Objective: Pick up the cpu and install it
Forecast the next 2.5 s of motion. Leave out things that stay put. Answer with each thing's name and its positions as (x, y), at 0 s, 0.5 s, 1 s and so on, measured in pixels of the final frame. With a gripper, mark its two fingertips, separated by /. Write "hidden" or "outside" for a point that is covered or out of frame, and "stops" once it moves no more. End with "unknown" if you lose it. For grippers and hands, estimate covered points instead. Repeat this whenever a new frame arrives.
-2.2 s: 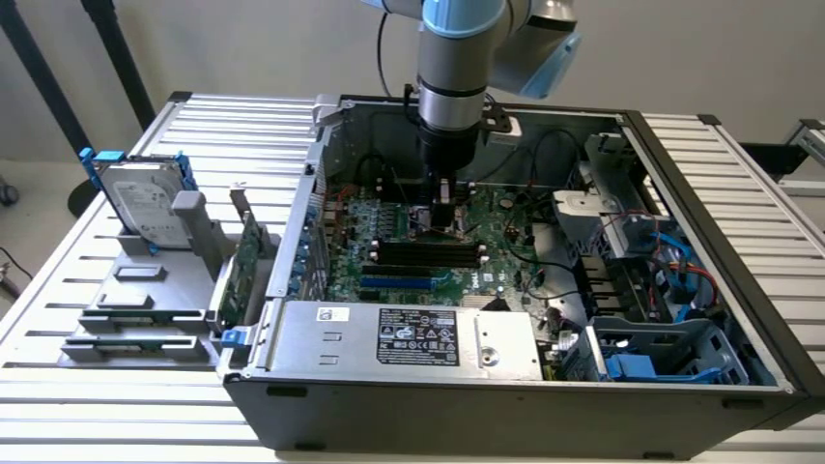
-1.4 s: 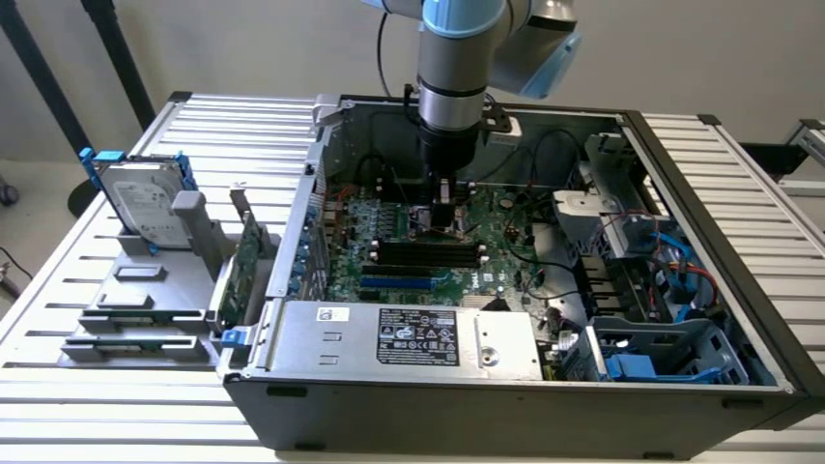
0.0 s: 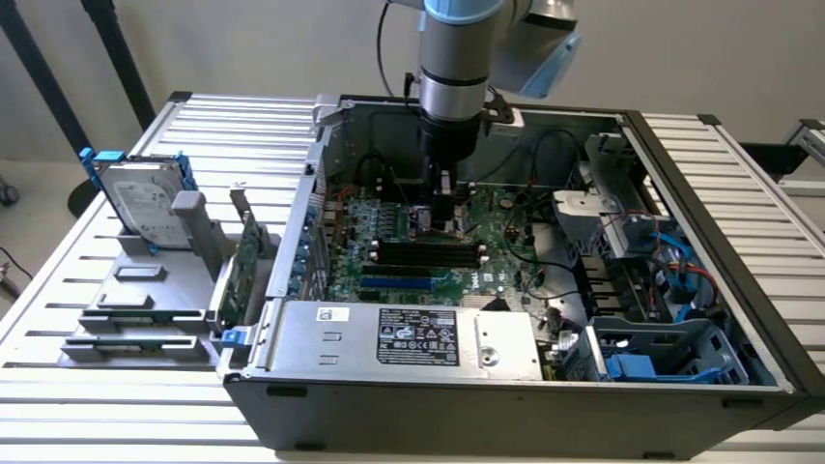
gripper: (438, 228)/(436, 203) (435, 225)/(434, 200) (428, 220)/(427, 202) (417, 214)/(417, 206) (405, 209)/(405, 209) (403, 209)/(403, 208)

